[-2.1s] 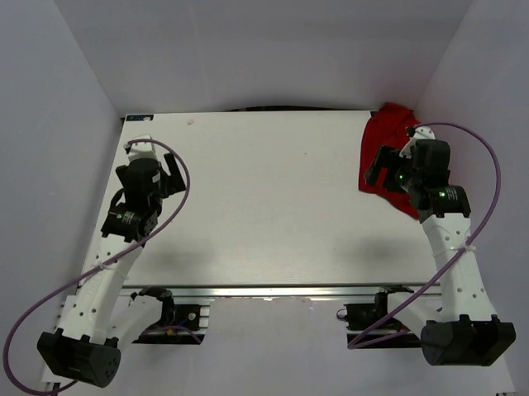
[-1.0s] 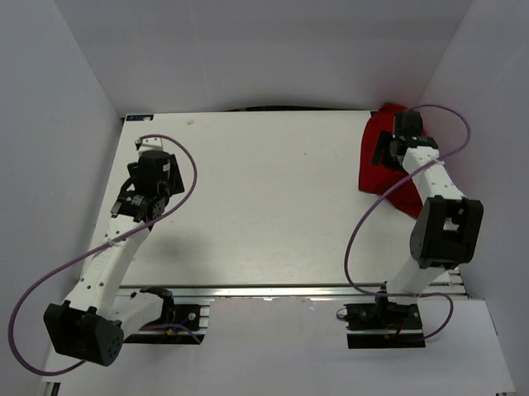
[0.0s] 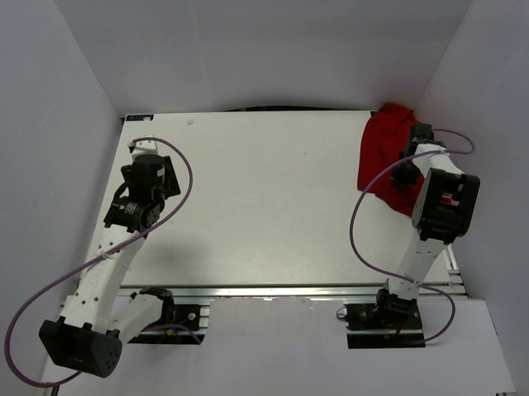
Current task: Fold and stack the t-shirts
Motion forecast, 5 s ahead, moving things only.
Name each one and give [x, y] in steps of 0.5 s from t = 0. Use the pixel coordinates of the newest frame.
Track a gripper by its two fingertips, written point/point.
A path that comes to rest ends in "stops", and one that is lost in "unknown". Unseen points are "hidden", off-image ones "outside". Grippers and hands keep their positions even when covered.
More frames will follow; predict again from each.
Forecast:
red t-shirt: [392, 160] [410, 122] [365, 123] [300, 150] [257, 172] [262, 175] [261, 175] [261, 175] [261, 175] [261, 175] [259, 161]
robot's left gripper: [145, 186]/[169, 181] [145, 187]/[169, 181] [145, 188]/[169, 181] [146, 188]/[170, 182] [146, 187]/[169, 180] [147, 191]/[172, 185] [166, 193]/[179, 189] [203, 200]/[208, 198] [219, 188]/[224, 185] [213, 198]/[221, 193] [217, 191]/[217, 191]
robot's right gripper: [395, 187]/[395, 187] [458, 68]/[458, 68] [415, 9]/[415, 9] [266, 80]/[266, 80] [278, 142]/[282, 141] [292, 143]/[319, 139] [310, 180]/[320, 178] [299, 181]/[310, 179] [297, 185]/[313, 182] [295, 187]/[311, 183] [293, 188]/[298, 186]

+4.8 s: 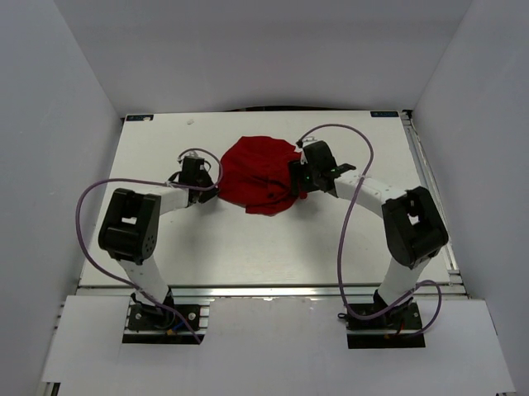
red t-shirt: [261, 175] [256, 146] [246, 130] [237, 153] [249, 181] [255, 179] stops
robot's left gripper: [217, 193]/[217, 193] [207, 177]/[207, 177] [125, 56]/[125, 56] [99, 49]/[99, 49] [166, 119]/[169, 118] [145, 124]/[159, 115] [157, 222]/[170, 211] [182, 246]/[194, 234] [185, 245]/[196, 233] [181, 249]/[191, 237] [182, 248]/[190, 238]
robot's right gripper: [292, 188]/[309, 184] [295, 178]/[295, 178] [345, 98]/[345, 98] [374, 114]/[374, 114] [329, 149]/[329, 149] [329, 128]/[354, 128] [340, 193]/[364, 196] [337, 216]/[359, 220] [334, 218]/[357, 223] [333, 225]/[355, 229] [341, 223]/[351, 225]

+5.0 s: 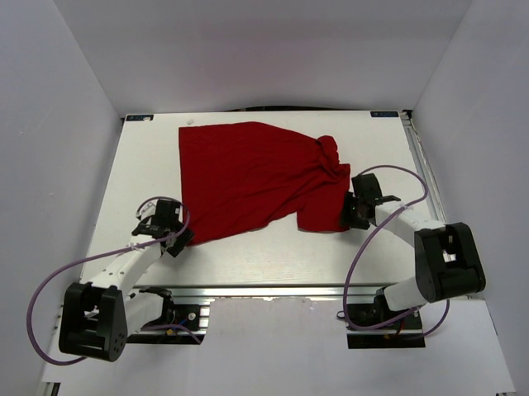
red t-shirt: [256, 178] [256, 178] [259, 167] [260, 155] [248, 176] [251, 173] [269, 130] [270, 145] [273, 181] [271, 176] [278, 144]
robot's left gripper: [182, 248]/[190, 238] [188, 241]/[189, 240] [180, 209]/[180, 209] [137, 106]/[137, 106] [37, 70]/[37, 70] [144, 79]/[144, 79] [132, 38]/[132, 38] [151, 150]/[151, 150] [167, 218]/[167, 218] [168, 202]/[168, 202] [106, 105]/[106, 105]
robot's right gripper: [341, 223]/[351, 225] [341, 221]/[346, 222] [340, 218]/[340, 218] [379, 121]/[379, 121] [456, 92]/[456, 92] [365, 77]/[365, 77] [383, 31]/[383, 31] [379, 142]/[379, 142] [359, 230]/[359, 230] [356, 207]/[356, 207] [434, 117]/[434, 117]

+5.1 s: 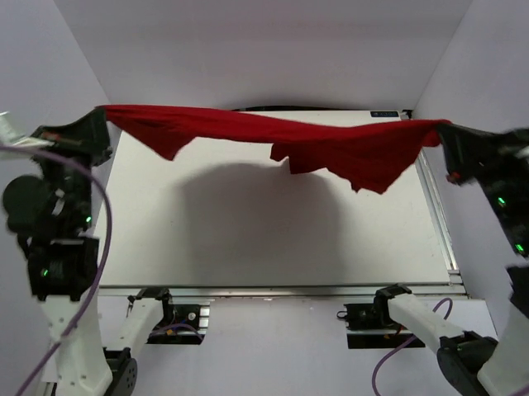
red t-shirt: [279, 140] [252, 210] [250, 208] [271, 116] [270, 136] [276, 179] [269, 179] [255, 124] [263, 166] [267, 179] [270, 181]
robot's left gripper: [100, 105]/[100, 105] [59, 81]/[59, 81] [145, 92]/[145, 92] [144, 32]/[144, 32] [151, 130]/[151, 130] [142, 133]/[142, 133] [148, 99]/[148, 99] [152, 38]/[152, 38] [151, 107]/[151, 107] [173, 201]/[173, 201] [135, 179]/[135, 179]
robot's right gripper: [441, 119]/[441, 119] [459, 111]/[459, 111] [365, 92]/[365, 92] [378, 24]/[378, 24] [371, 122]/[371, 122] [404, 112]/[404, 112] [366, 90]/[366, 90] [355, 39]/[355, 39] [350, 116]/[350, 116] [359, 191]/[359, 191] [398, 180]/[398, 180]

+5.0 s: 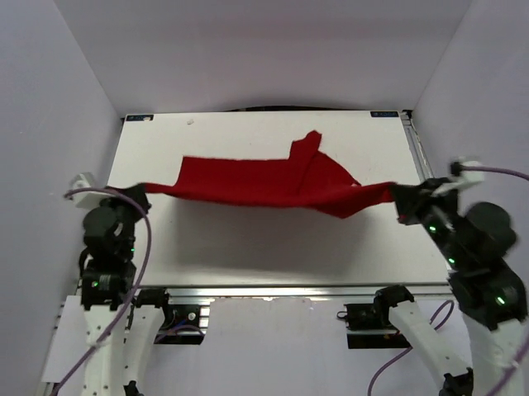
red t-shirt: [270, 178] [269, 210] [251, 205] [259, 141] [278, 138] [280, 163] [277, 184] [277, 197] [277, 201] [276, 184] [270, 138]
robot's left gripper: [140, 183]/[140, 183] [78, 132]/[78, 132] [148, 89]/[148, 89] [162, 72]/[162, 72] [149, 111]/[149, 111] [176, 204]/[176, 204] [167, 206]/[167, 206] [167, 212]/[167, 212] [168, 216]/[168, 216] [170, 188]/[170, 188] [161, 88]/[161, 88]
robot's right gripper: [391, 183]/[391, 183] [480, 141]/[480, 141] [359, 88]/[359, 88] [348, 52]/[348, 52] [400, 69]/[400, 69] [369, 206]/[369, 206] [374, 220]/[374, 220] [363, 259]/[363, 259] [359, 260]/[359, 260] [351, 217]/[351, 217] [351, 82]/[351, 82]

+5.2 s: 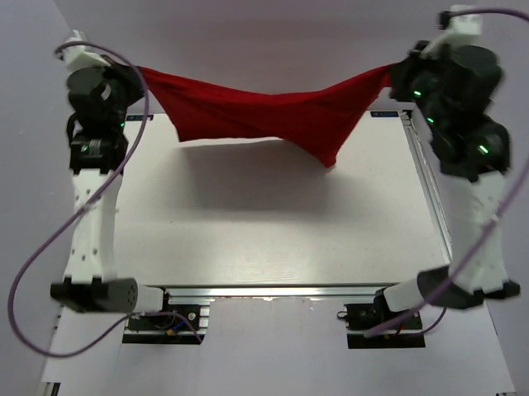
red t-shirt: [266, 113] [263, 151] [260, 186] [266, 173] [269, 76] [274, 136] [276, 192] [277, 201] [277, 200] [276, 195] [274, 192]
robot's left gripper: [138, 67]/[138, 67] [33, 50]/[33, 50] [89, 46]/[89, 46] [143, 77]/[143, 77] [110, 15]/[110, 15] [164, 179]/[164, 179] [173, 223]/[173, 223] [175, 240]/[175, 240] [169, 236]/[169, 236] [169, 232]/[169, 232] [170, 229]/[170, 229]
robot's right gripper: [394, 66]/[394, 66] outside [444, 56]/[444, 56] [371, 62]/[371, 62] [425, 8]/[425, 8] [361, 177]/[361, 177] [360, 229]/[360, 229] [355, 249]/[355, 249] [350, 220]/[350, 220] [344, 201]/[344, 201] [339, 185]/[339, 185]

